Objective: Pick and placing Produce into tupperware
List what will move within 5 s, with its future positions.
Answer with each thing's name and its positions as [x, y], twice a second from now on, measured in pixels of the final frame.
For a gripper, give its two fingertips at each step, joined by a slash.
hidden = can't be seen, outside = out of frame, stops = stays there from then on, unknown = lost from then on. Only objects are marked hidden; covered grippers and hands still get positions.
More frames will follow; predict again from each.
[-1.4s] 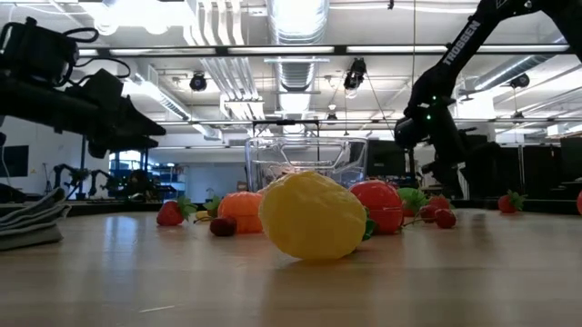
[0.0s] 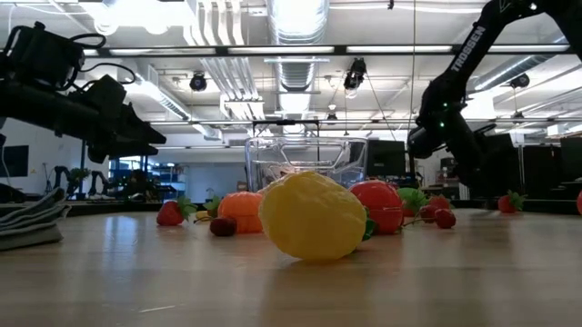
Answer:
robot's right gripper: [495, 202]/[510, 201] [493, 205]/[508, 204] [492, 205]/[506, 204] [479, 200]/[494, 199] [480, 209]/[494, 206] [480, 206]/[490, 205] [483, 208]/[491, 206] [488, 206]/[492, 205] [494, 204]/[498, 202] stops

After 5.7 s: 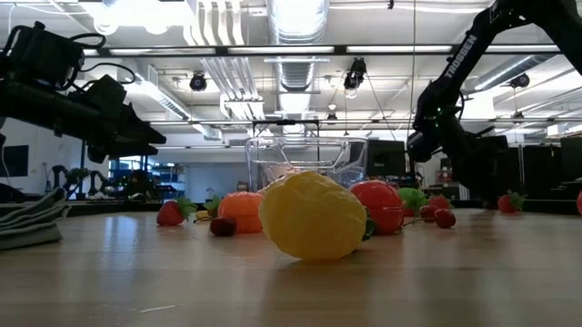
small dark berry: [491, 205] [474, 193] [417, 178] [364, 153] [311, 128] hidden hidden hidden hidden hidden hidden
robot's right gripper: [493, 203]/[496, 202] [464, 192]/[468, 191] [414, 177]/[419, 176] [360, 152]/[367, 153] [304, 119]/[310, 122] [301, 141]/[308, 144] [304, 152]/[321, 158] [334, 154]/[362, 156] [402, 146]/[425, 139] [401, 141]/[435, 130] [398, 134]/[435, 122]

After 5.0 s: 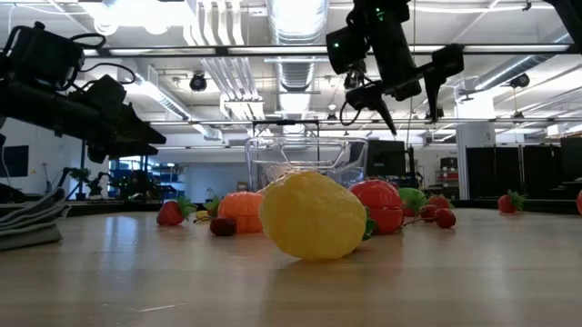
robot's left gripper: [153, 159]/[162, 151] [154, 159]/[162, 151] [153, 159]/[162, 151] [154, 159]/[162, 151] [154, 159]/[162, 151] [153, 155]/[162, 149] [168, 114]/[174, 96] [156, 40]/[149, 12] [149, 12]/outside [159, 107]/[162, 92] [156, 164]/[144, 155]
robot's right gripper: [398, 134]/[435, 122] [376, 115]/[414, 109] [333, 113]/[362, 116] [337, 123]/[363, 124] [459, 163]/[459, 152] [449, 139]/[463, 136] [444, 113]/[464, 113] [436, 122]/[455, 122] [425, 114]/[444, 114] stops

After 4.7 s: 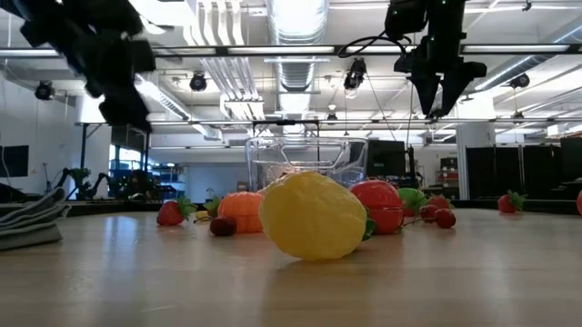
red toy strawberry: [175, 212] [175, 212] [175, 212] [175, 212] [227, 149] [266, 102] hidden hidden hidden hidden hidden
red toy strawberry: [510, 203] [510, 203] [510, 203] [510, 203] [510, 203] [510, 203] [510, 203] [510, 203] [510, 203] [512, 201] [501, 191]
robot's left gripper: [151, 134]/[148, 120] [170, 172]/[160, 167] [184, 202]/[173, 202] [178, 220]/[171, 223] [222, 132]/[223, 133] [294, 125]/[299, 123] [284, 117]/[292, 111] [262, 57]/[272, 38] [262, 60]/[272, 43] [262, 58]/[271, 40] [255, 66]/[264, 50]
robot's right gripper: [427, 115]/[444, 115] [428, 115]/[444, 115] [428, 115]/[445, 115] [429, 115]/[444, 115] [430, 115]/[445, 115] [443, 115]/[457, 114] [488, 143]/[498, 137] [508, 191]/[519, 184] [505, 210]/[514, 203] [508, 207]/[514, 203] [496, 193]/[504, 191]

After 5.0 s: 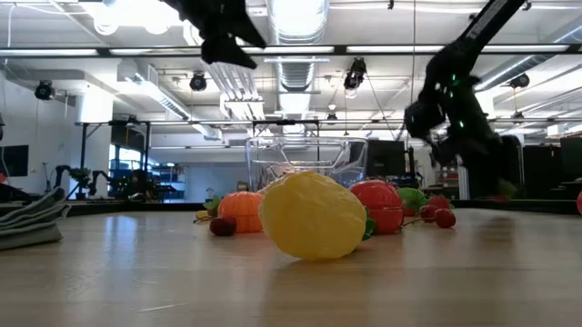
red toy strawberry: [501, 191] [389, 141] hidden hidden hidden hidden hidden hidden hidden hidden hidden
robot's left gripper: [255, 66]/[264, 50] [220, 115]/[225, 104] [195, 121]/[202, 110] [219, 153]/[215, 158] [232, 184]/[229, 193] [236, 199]/[233, 205] [227, 191]/[225, 194] [262, 89]/[264, 84] [285, 139]/[294, 125] [256, 96]/[265, 76] [227, 91]/[237, 69]
robot's right gripper: [496, 193]/[504, 191] [369, 105]/[378, 113] [327, 139]/[338, 142] [342, 82]/[355, 83] [385, 45]/[404, 49] [404, 68]/[423, 68] [394, 65]/[413, 68] [393, 64]/[413, 67] [395, 78]/[422, 81] [375, 152]/[401, 153] [371, 202]/[396, 200]

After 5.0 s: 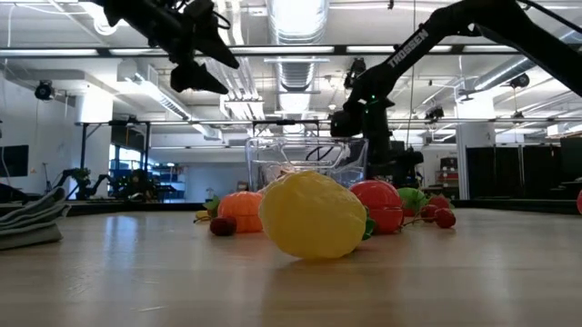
robot's left gripper: [227, 91]/[237, 69] [225, 98]/[236, 75] [225, 97]/[236, 75] [224, 98]/[233, 78] [184, 154]/[191, 141] [186, 168]/[193, 156] [195, 208]/[213, 201] [206, 217]/[215, 218] [205, 216]/[207, 216] [266, 81]/[266, 81] [290, 113]/[295, 107]
robot's right gripper: [371, 202]/[396, 200] [364, 209]/[388, 208] [376, 209]/[391, 208] [368, 161]/[380, 162] [295, 99]/[307, 109] [298, 109]/[324, 121] [329, 97]/[355, 106] [331, 98]/[357, 106] [332, 99]/[356, 106] [338, 100]/[363, 107] [354, 88]/[379, 94]

